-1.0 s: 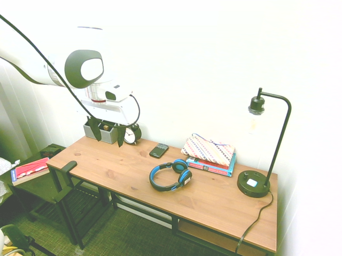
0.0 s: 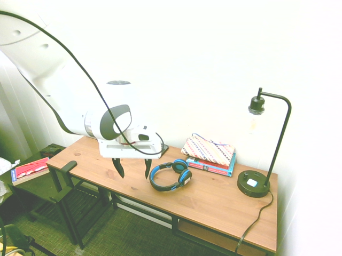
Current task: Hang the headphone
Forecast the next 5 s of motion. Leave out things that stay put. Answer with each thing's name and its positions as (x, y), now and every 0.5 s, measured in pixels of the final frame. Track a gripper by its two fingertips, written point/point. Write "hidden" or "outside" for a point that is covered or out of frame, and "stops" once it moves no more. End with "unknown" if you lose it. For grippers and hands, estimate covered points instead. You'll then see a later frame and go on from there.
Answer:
blue and black headphones: (171, 175) (171, 175) (171, 175) (169, 175) (166, 173) (165, 174) (143, 165) (95, 146) (45, 159) (39, 194) (46, 203)
gripper: (146, 174)/(125, 174) (155, 181)/(135, 181) (153, 177)/(136, 178) (153, 180)/(142, 180) (148, 181)/(146, 181) (148, 176)/(148, 176) (134, 152)/(134, 152) (82, 123)/(82, 123) (25, 141)/(25, 141) (29, 174)/(29, 174) (35, 185)/(35, 185)

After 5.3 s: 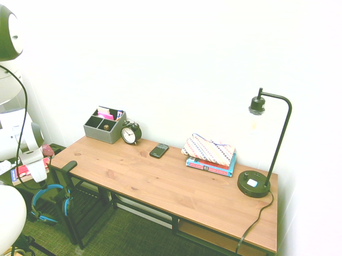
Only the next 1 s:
blue and black headphones: (51, 205) (54, 204) (66, 205)
gripper: (44, 186)/(44, 186) (46, 184)/(46, 184) (45, 182)/(43, 178)

